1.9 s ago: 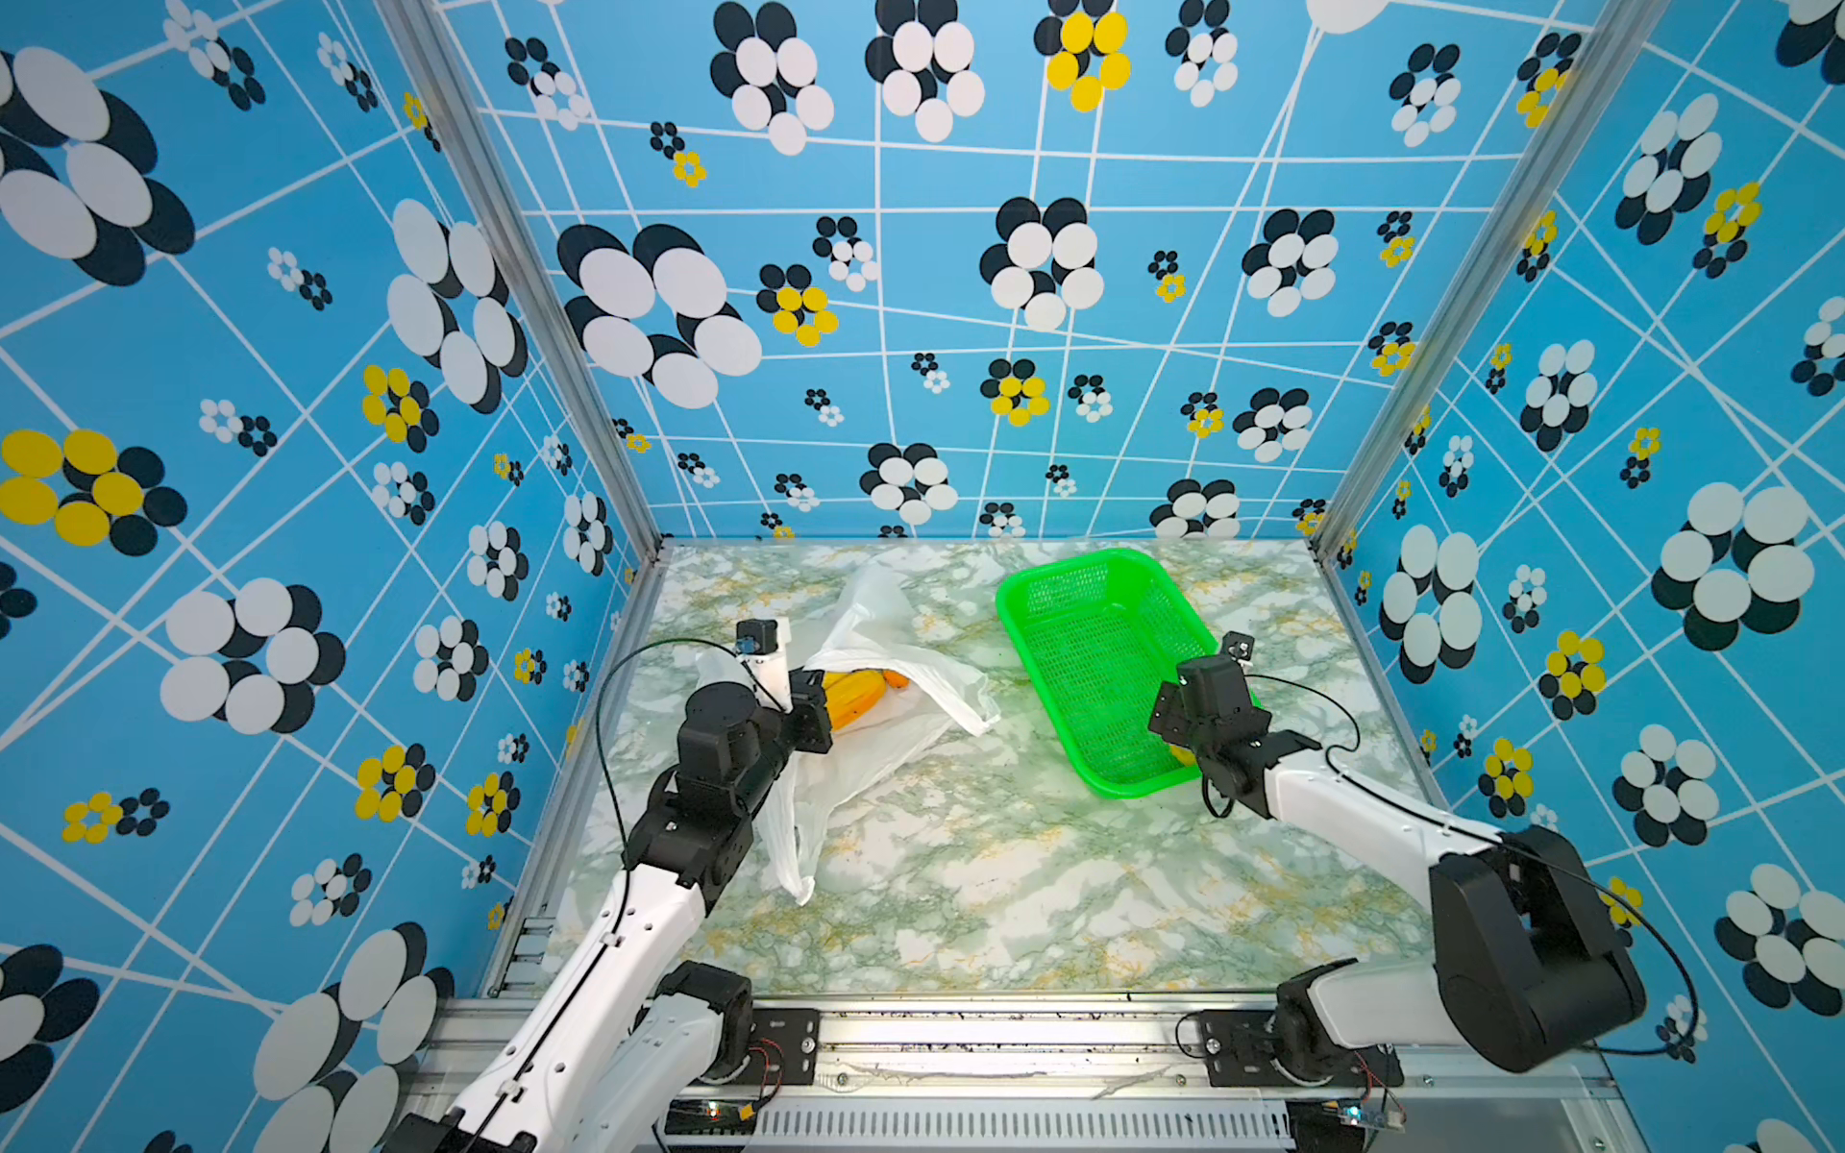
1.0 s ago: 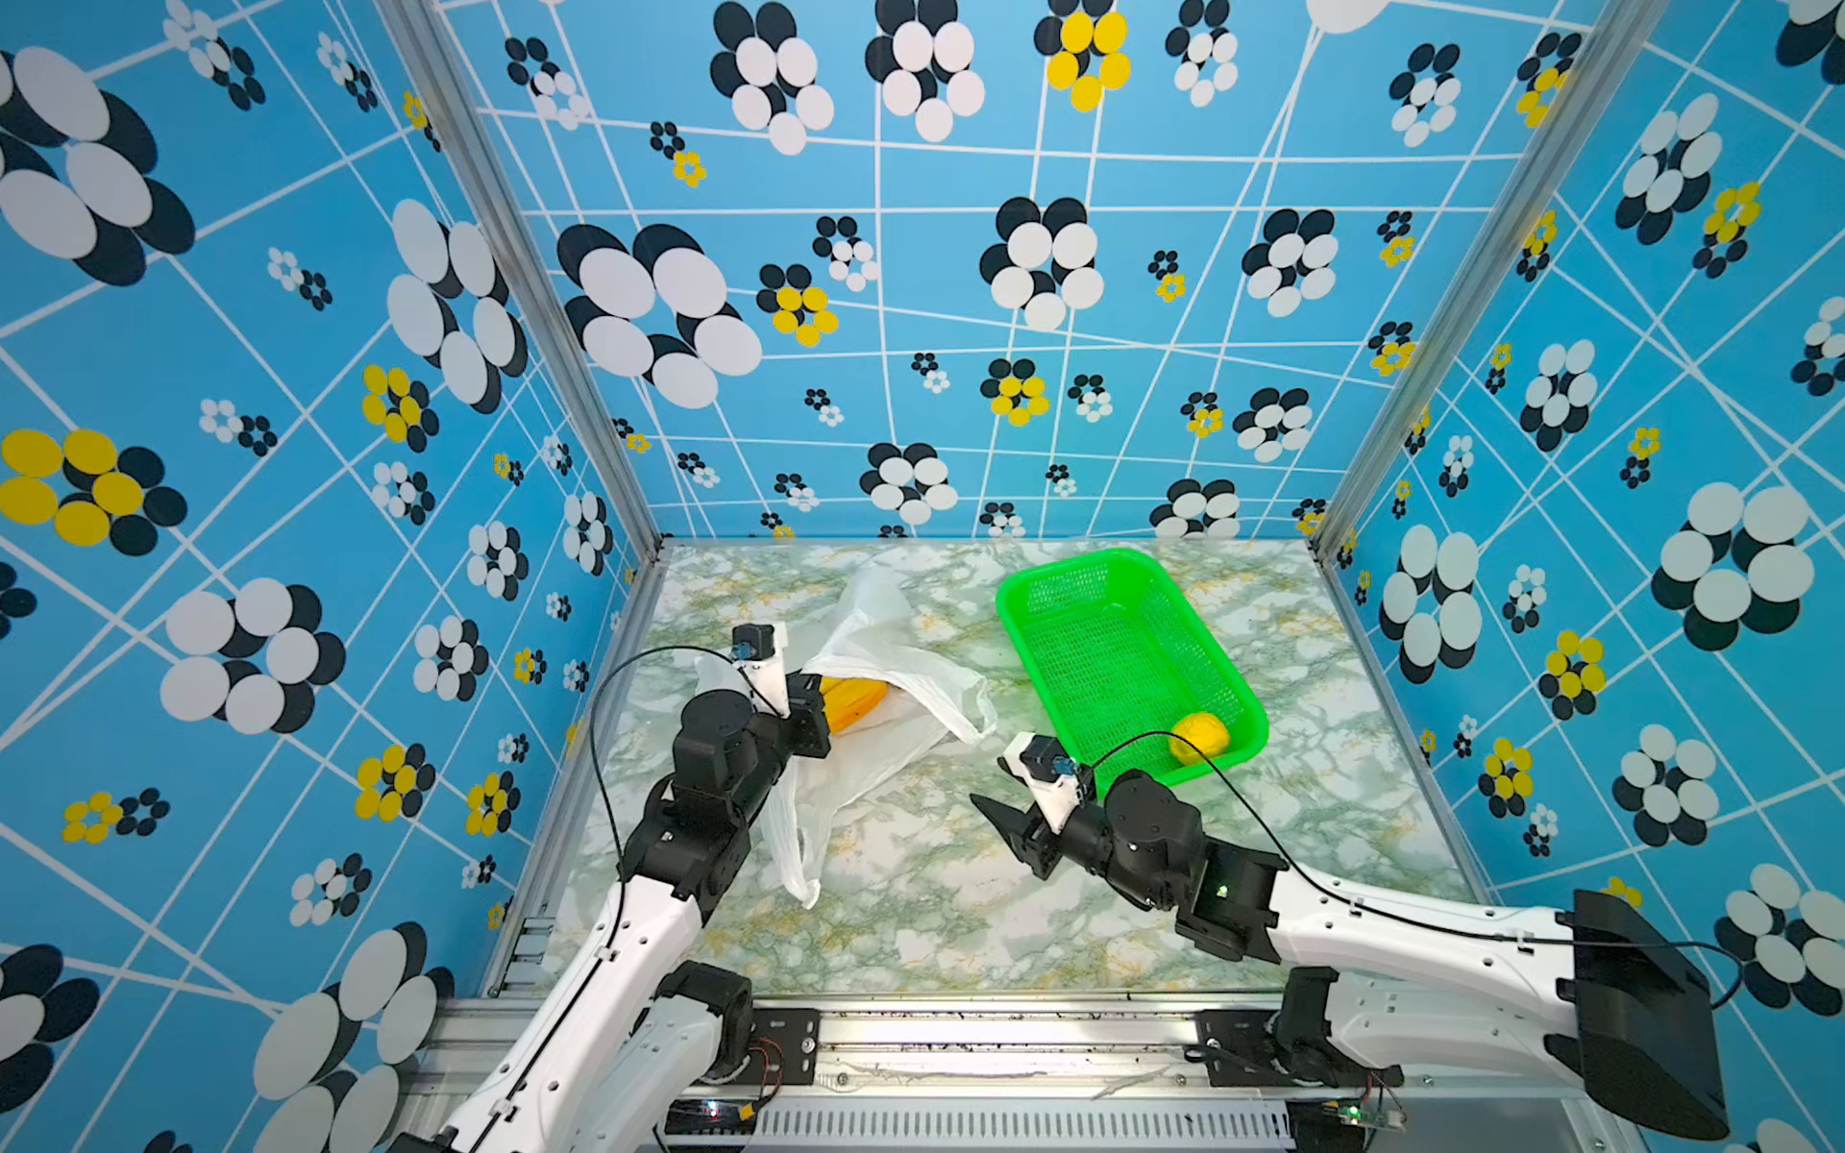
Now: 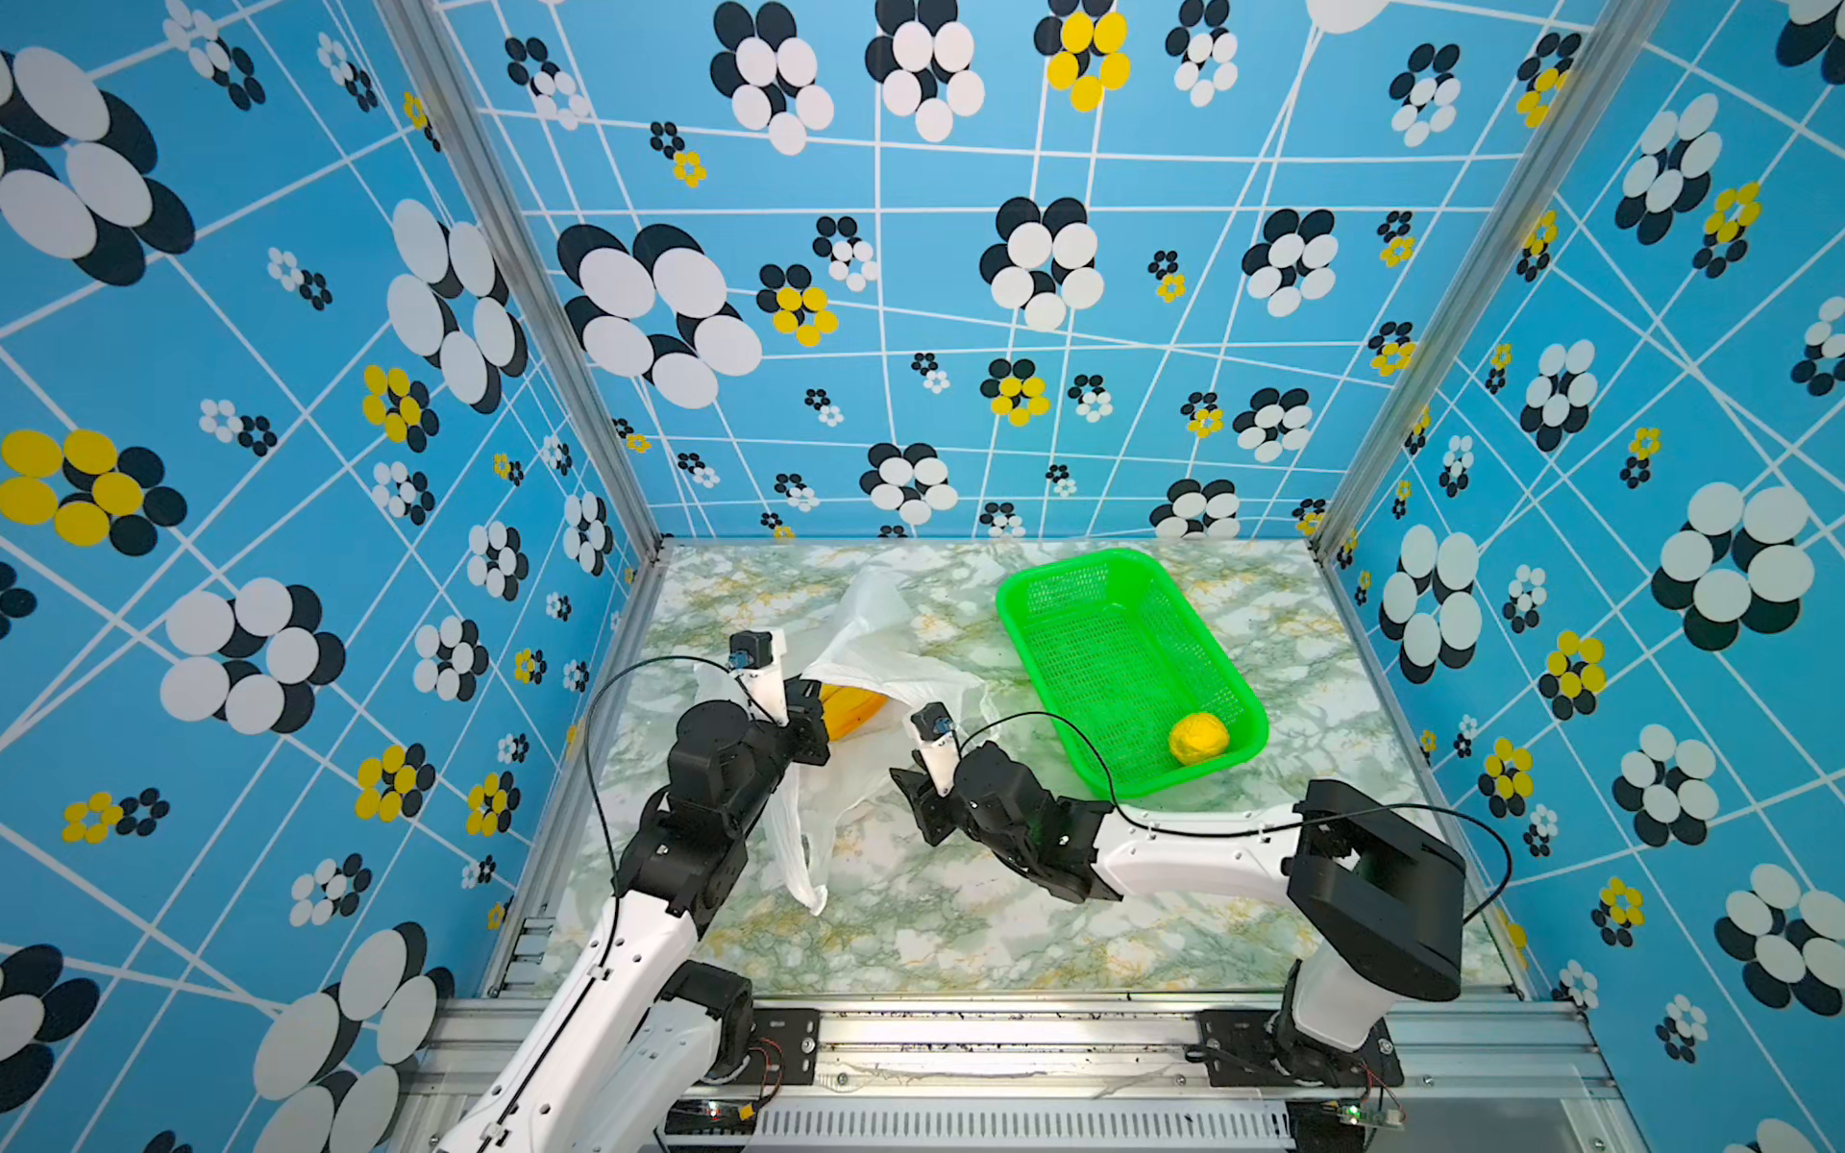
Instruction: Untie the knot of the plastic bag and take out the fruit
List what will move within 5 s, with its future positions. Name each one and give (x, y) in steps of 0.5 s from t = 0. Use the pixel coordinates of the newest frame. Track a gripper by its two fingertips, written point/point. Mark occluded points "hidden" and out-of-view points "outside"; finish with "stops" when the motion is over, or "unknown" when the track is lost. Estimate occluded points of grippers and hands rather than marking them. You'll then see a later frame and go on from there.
oblong orange-yellow mango: (848, 706) (850, 703) (850, 703) (850, 703) (848, 700) hidden hidden (870, 718) (851, 743) (838, 785) (845, 811)
robot's right gripper: (892, 772)/(912, 757) (858, 812)/(887, 782) (825, 777)/(863, 748) (818, 721)/(878, 710) (802, 703)/(857, 715) (813, 700)/(862, 715) (845, 708)/(868, 715) (869, 714)/(890, 718) (857, 795)/(875, 783) (831, 789)/(850, 775) (833, 831)/(851, 815)

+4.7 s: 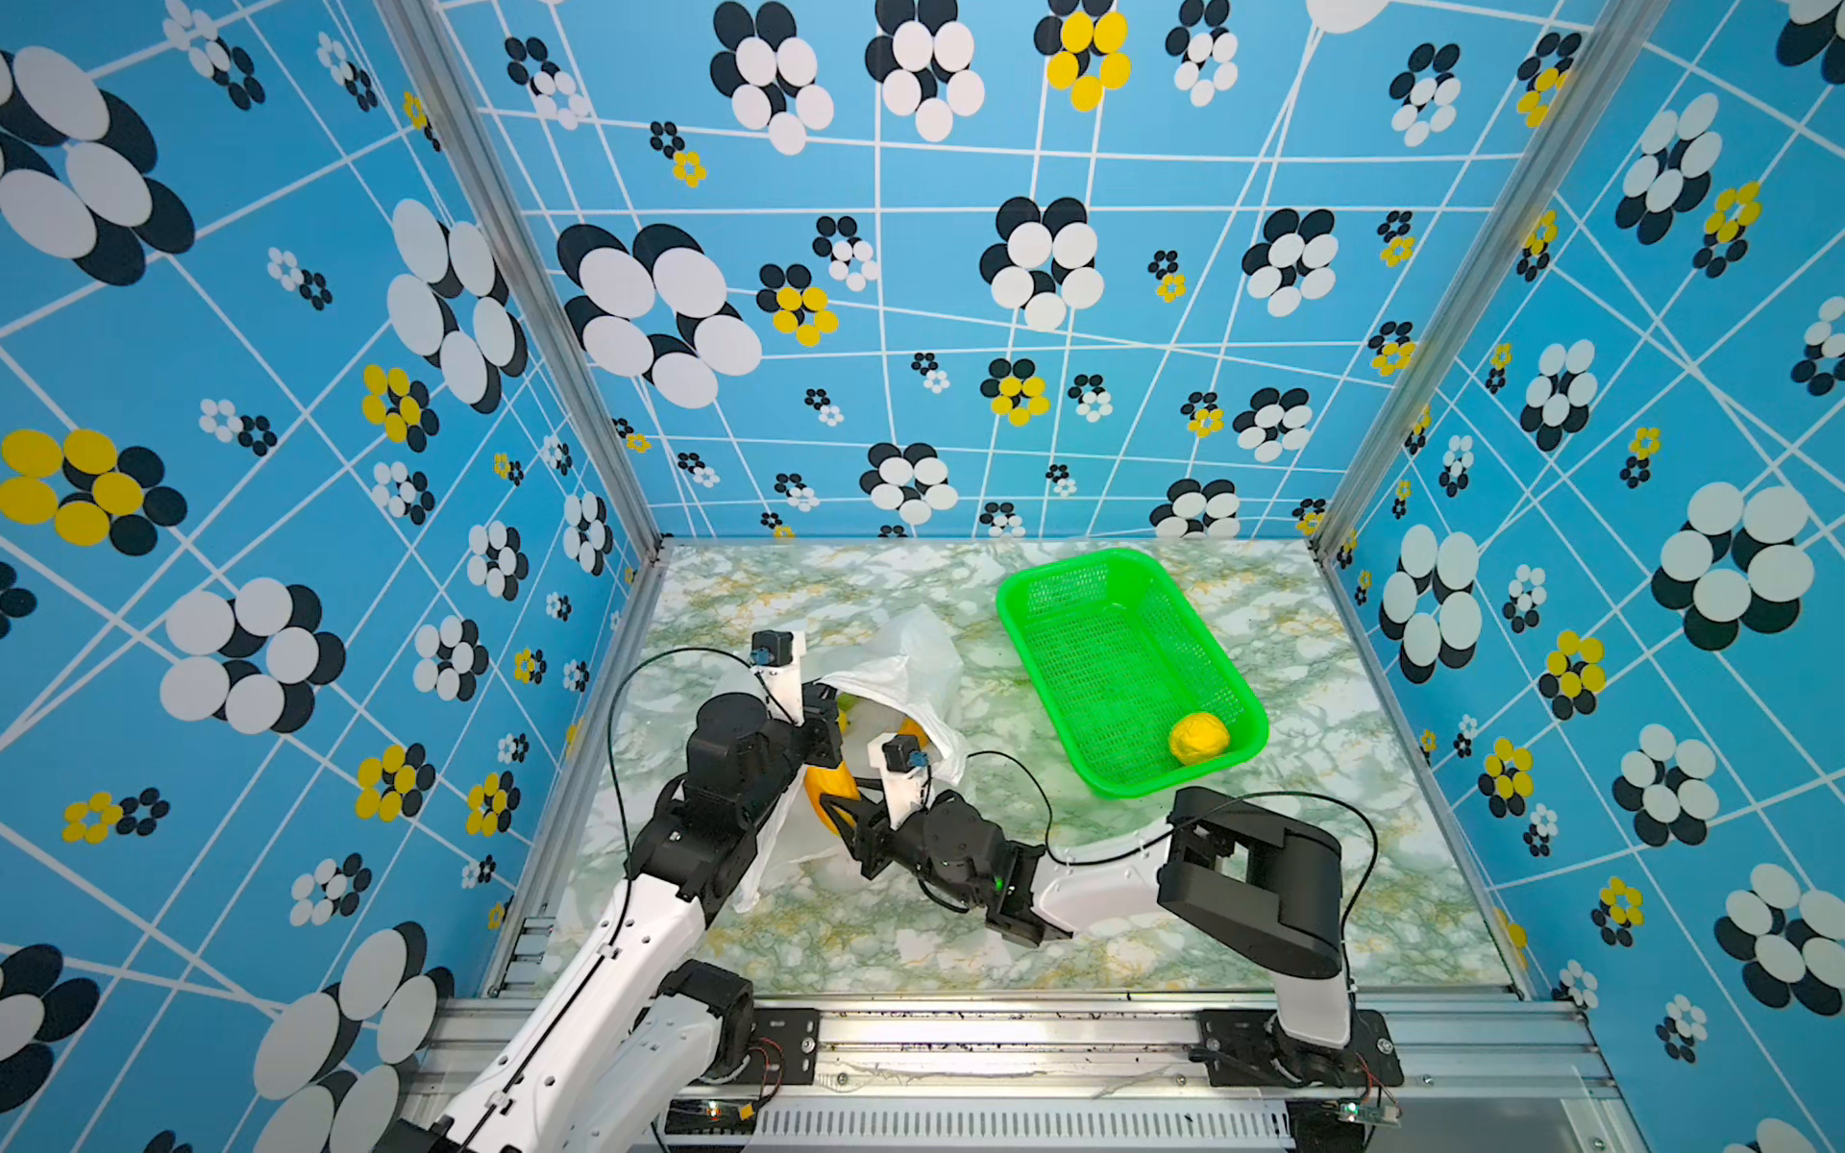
oblong orange-yellow mango: (833, 798) (851, 817) (919, 744) (1028, 694) (1104, 662) (1107, 669) stops
robot's right gripper: (823, 799)/(841, 786) (841, 843)/(859, 826) (919, 763)/(938, 744) (1094, 638)/(1114, 640) (1091, 672)/(1111, 677) (1096, 674)/(1116, 678) (1089, 662)/(1133, 673) (1067, 708)/(1111, 690) (951, 839)/(976, 784) (851, 858)/(874, 810) (847, 849)/(873, 811)

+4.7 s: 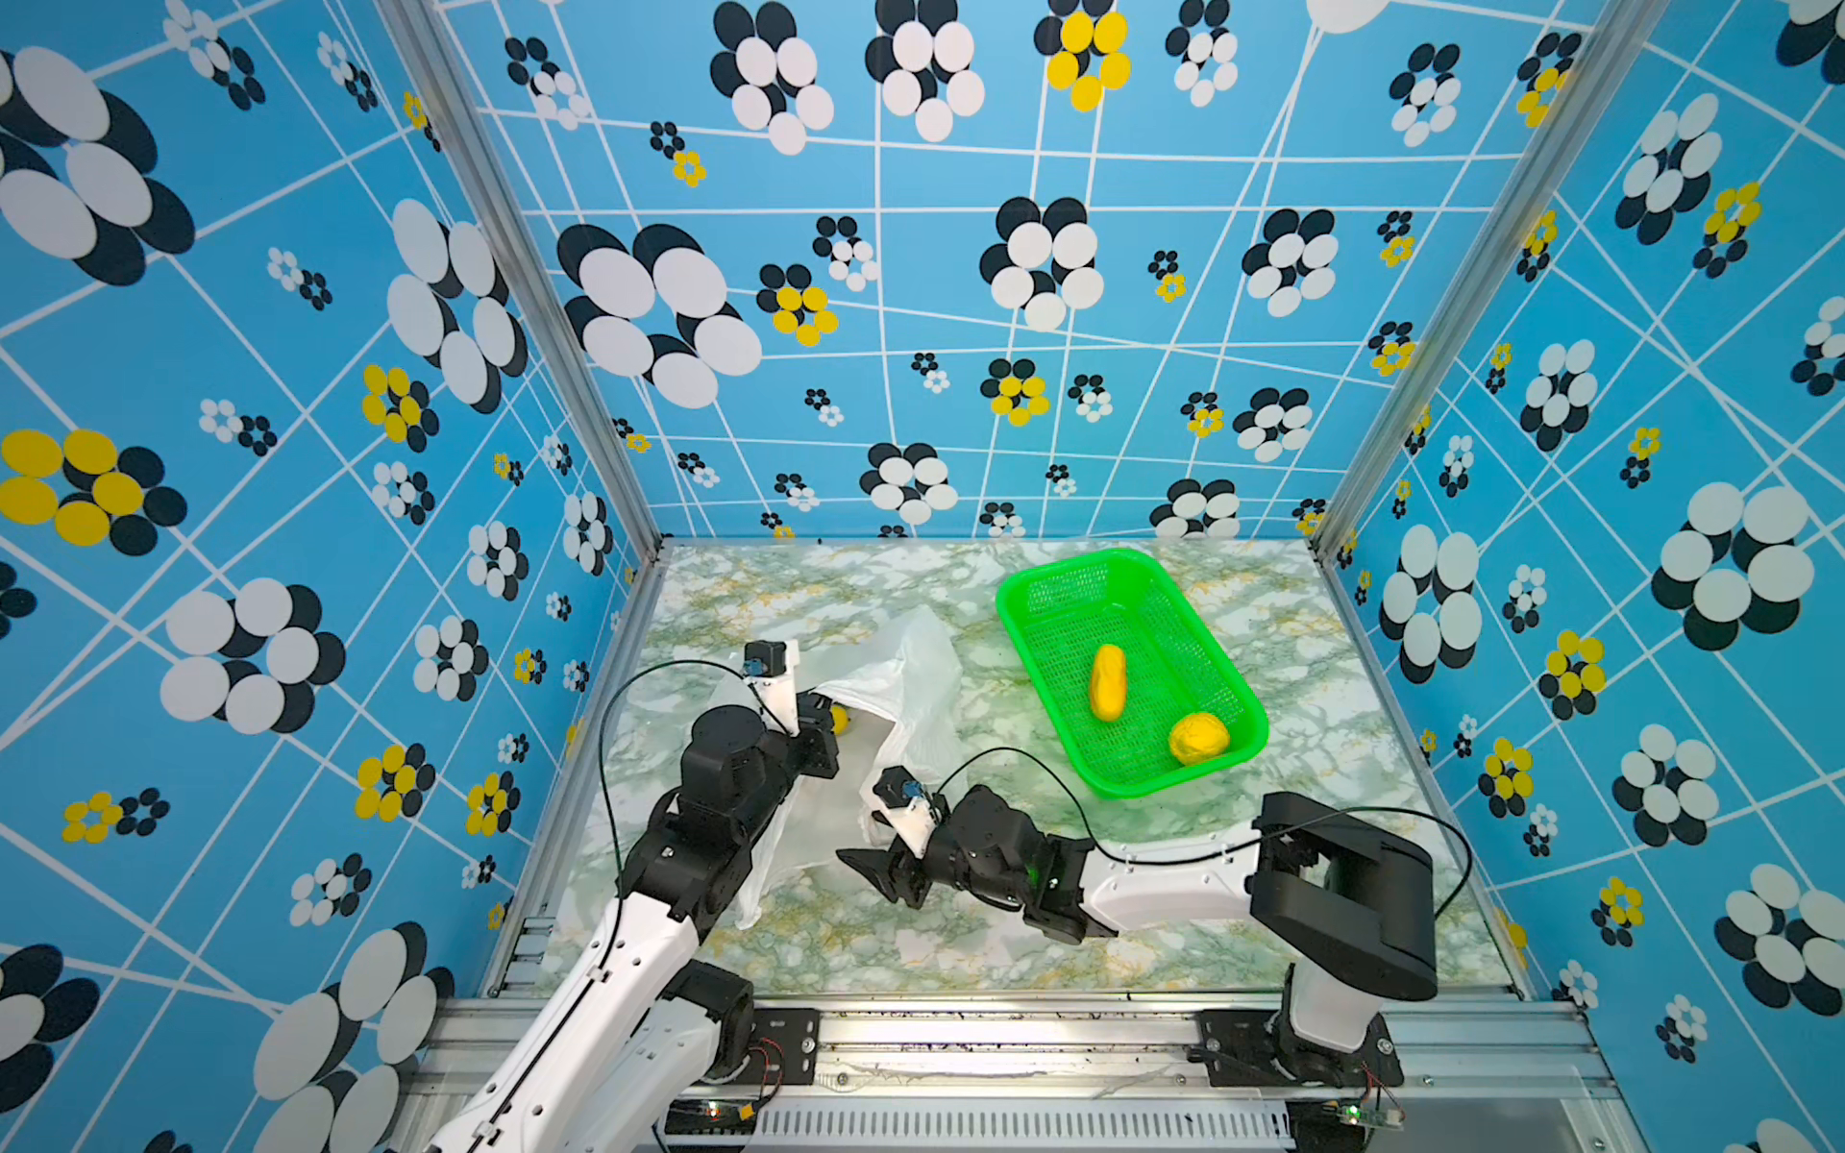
robot's right gripper: (838, 853)/(862, 813) (896, 869)/(918, 828) (832, 966)/(845, 921) (905, 825)/(920, 811) (985, 779)/(1017, 758) (966, 879)/(987, 831) (805, 924)/(820, 892) (834, 805)/(869, 780) (774, 774)/(836, 749) (762, 767)/(810, 754) (779, 777)/(821, 763)

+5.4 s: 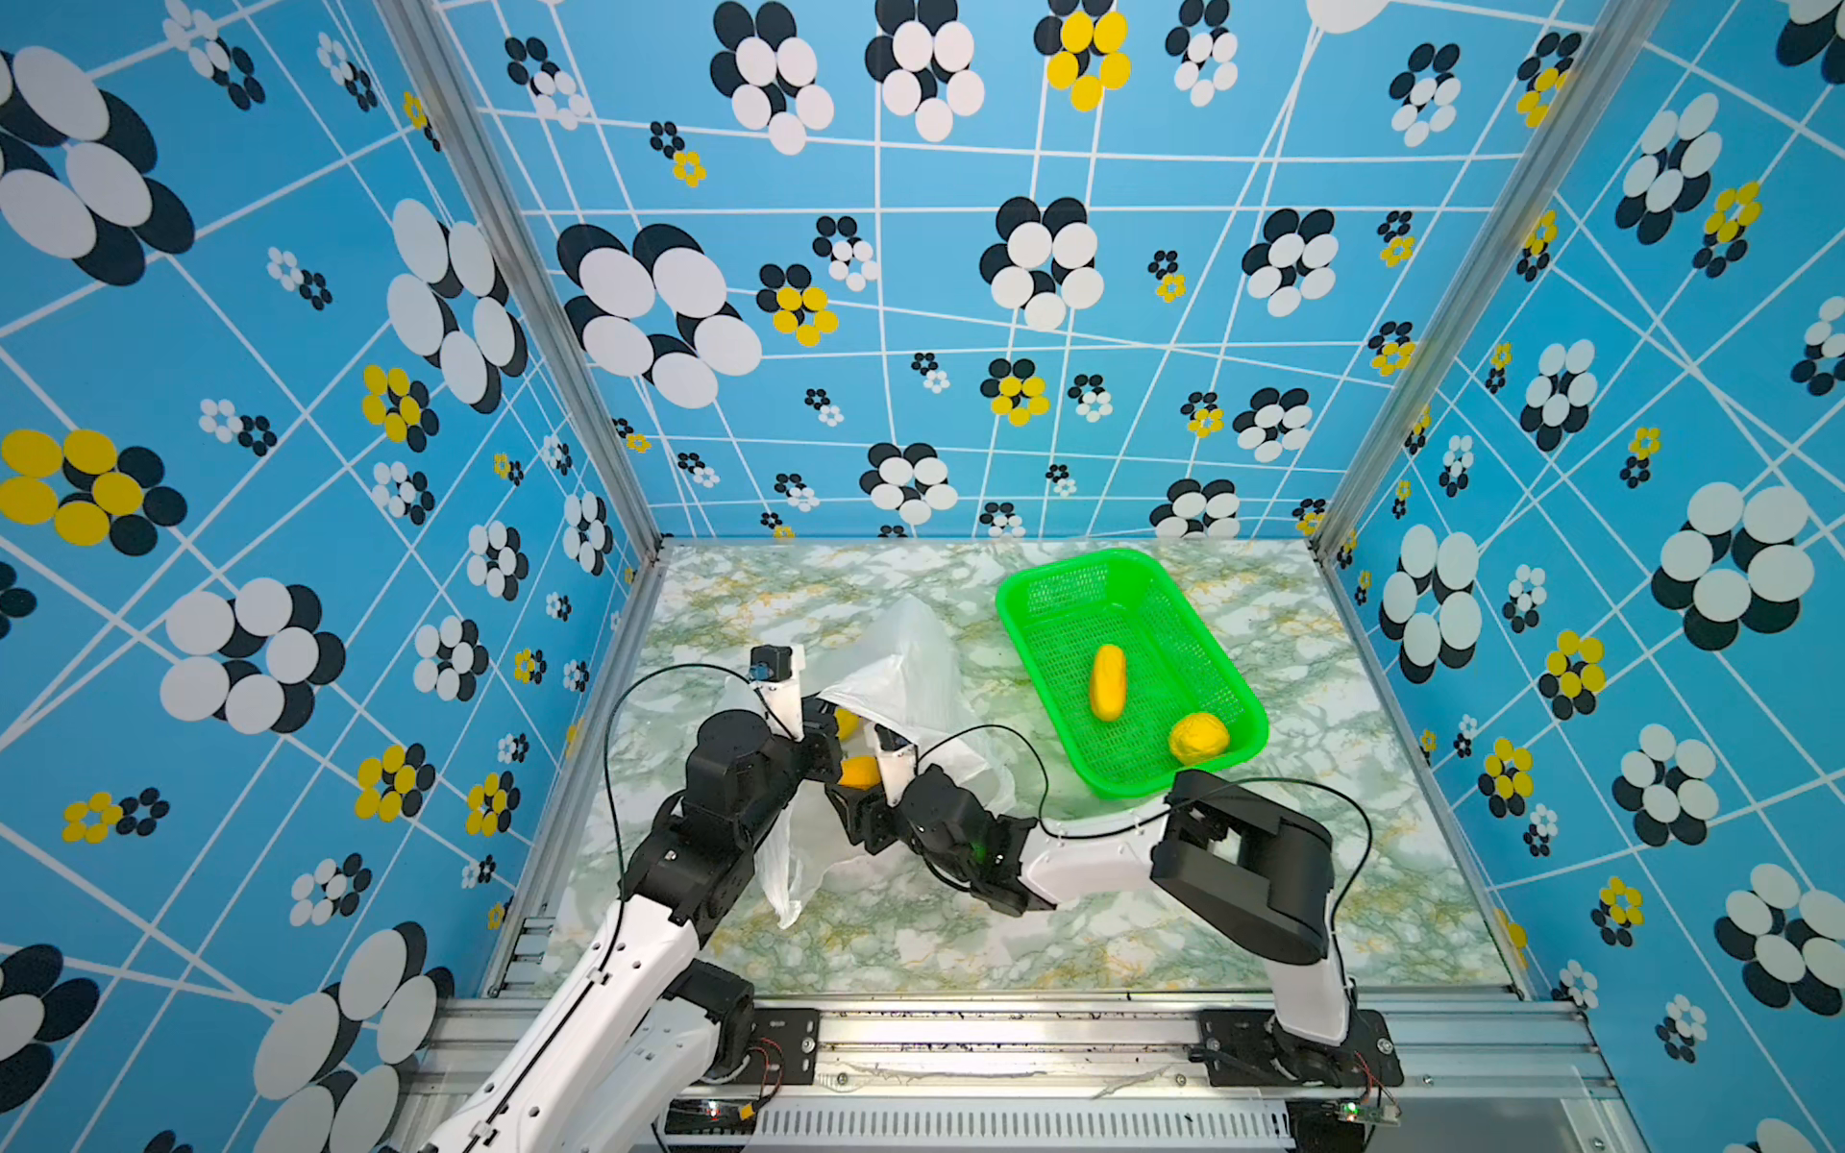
white plastic bag: (862, 747) (862, 755) (876, 753) (886, 763) stops
yellow apple-shaped fruit: (859, 778) (911, 787) (966, 748) (1022, 744) (1055, 744) (1130, 723) hidden hidden (1153, 718) stops
yellow banana: (850, 721) (850, 721) (855, 723) (873, 738) stops
robot's right gripper: (828, 789)/(867, 766) (887, 804)/(922, 765) (922, 774)/(962, 739) (1034, 743)/(1077, 712) (993, 785)/(1028, 744) (1144, 712)/(1196, 705) (1140, 694)/(1184, 705) (1104, 698)/(1156, 710) (1118, 682)/(1172, 692) (1117, 722)/(1139, 708) (944, 879)/(956, 843)

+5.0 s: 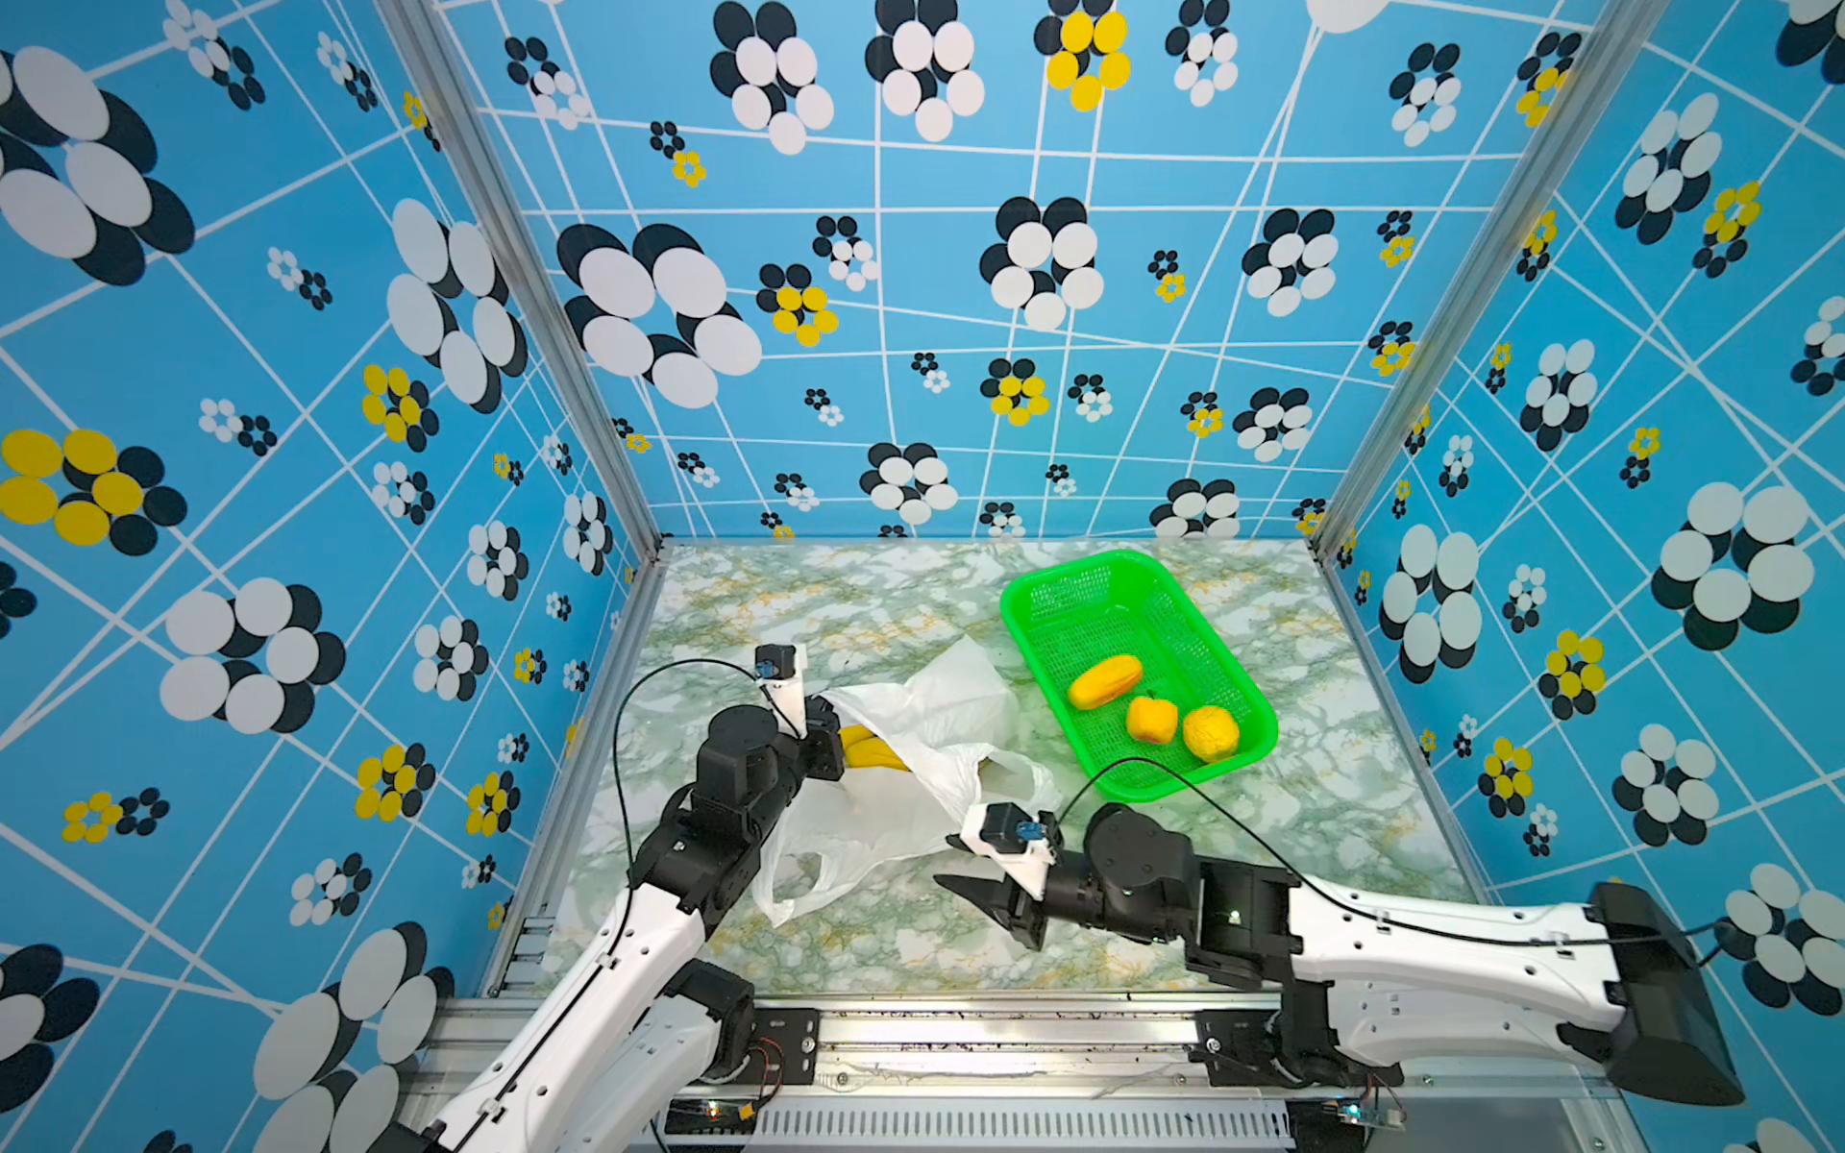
white plastic bag: (894, 770) (891, 767) (908, 738) (904, 738) (900, 738) (897, 736) (899, 729) (916, 729) stops
round green fruit: hidden hidden hidden hidden hidden hidden hidden (896, 735) (942, 735) (1054, 694) (1165, 669)
robot's right gripper: (937, 879)/(948, 843) (864, 803)/(878, 791) (911, 762)/(920, 760) (873, 800)/(919, 781) (843, 709)/(906, 697) (837, 708)/(899, 695) (851, 695)/(890, 687) (875, 740)/(915, 725) (903, 760)/(939, 737) (984, 725)/(1025, 702) (1147, 672)/(1190, 679)

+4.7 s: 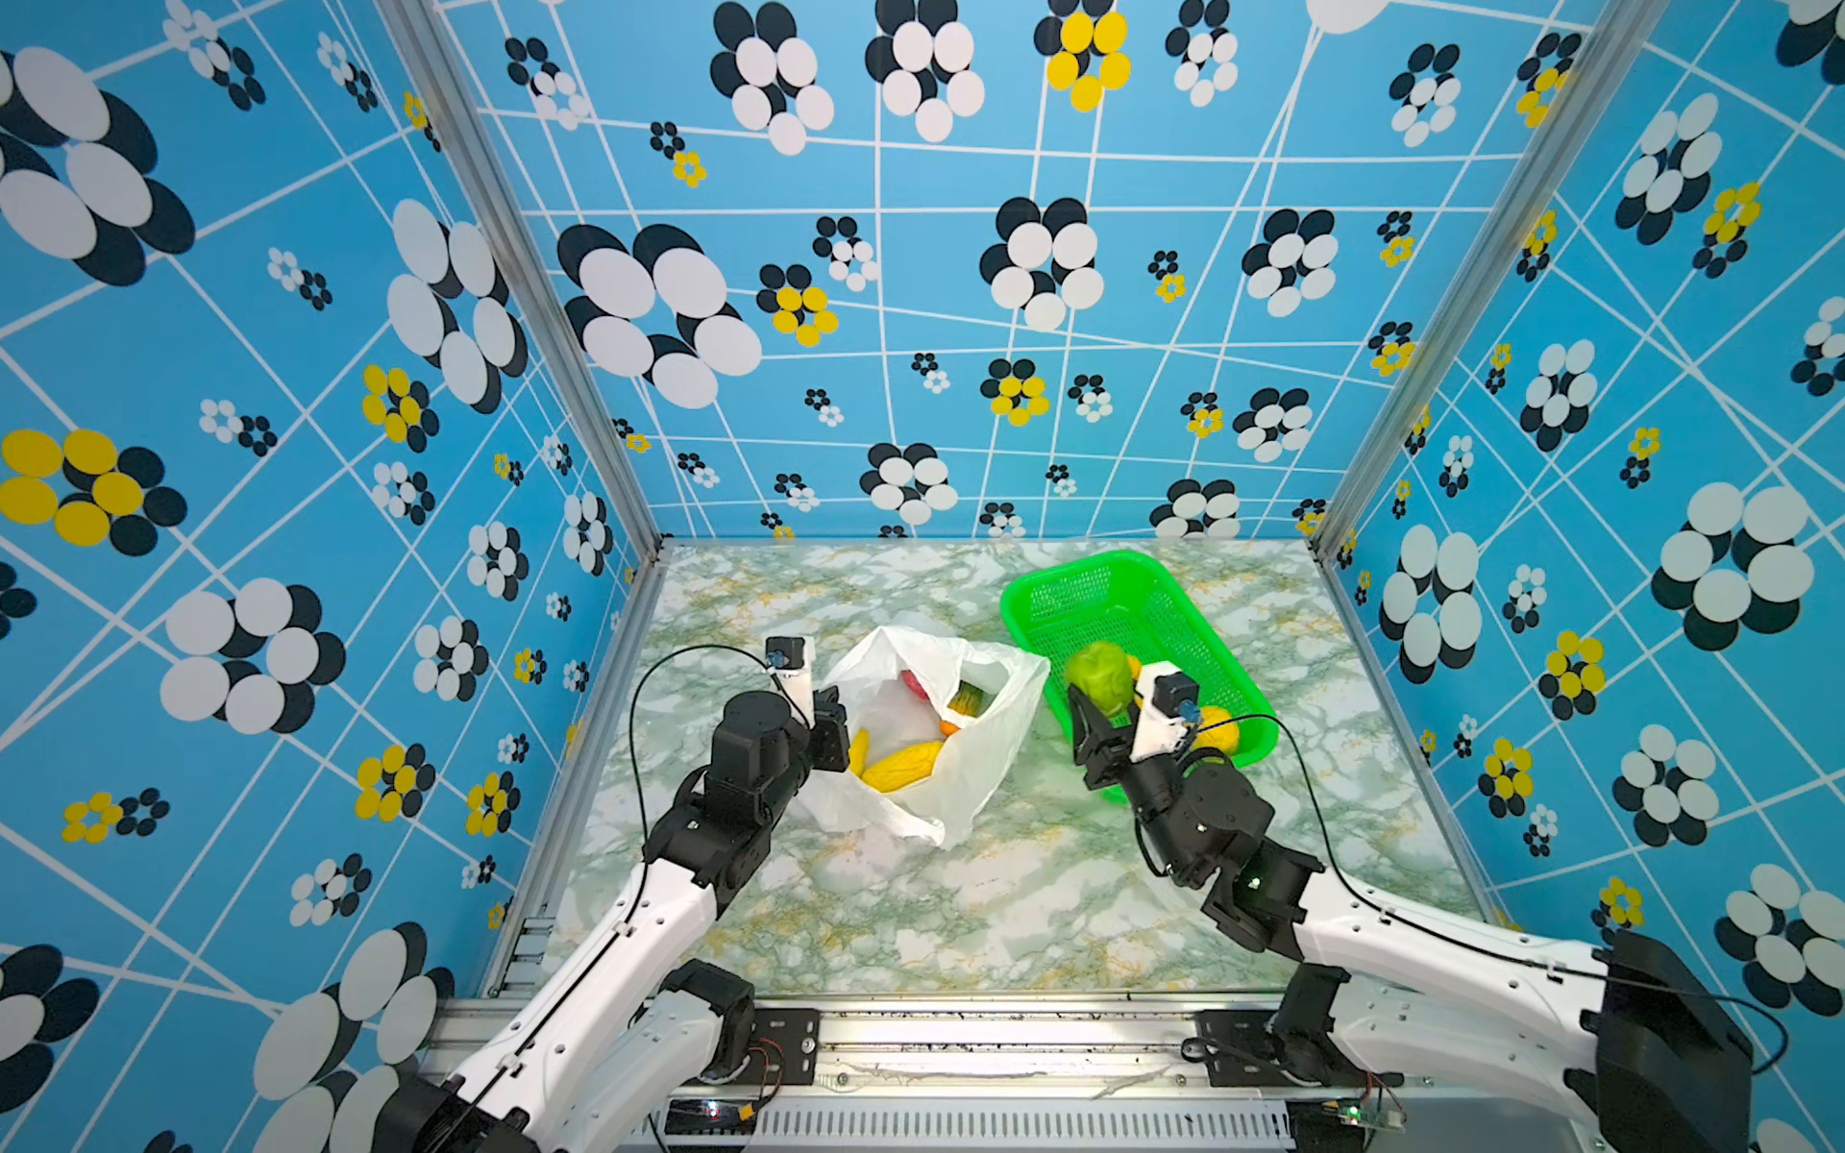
yellow apple-shaped fruit: hidden (1153, 718) (1138, 723) (1117, 729) stops
round green fruit: (1098, 677) hidden hidden hidden (1156, 710) stops
robot's right gripper: (1070, 689)/(1113, 679) (1153, 680)/(1195, 689) (1145, 679)/(1185, 686) (1130, 696)/(1184, 702) (1140, 713)/(1198, 718) (1053, 754)/(1082, 733) (932, 736)/(961, 718) (876, 774)/(914, 746) (845, 756)/(893, 729) (817, 799)/(862, 759) (790, 771)/(839, 737)

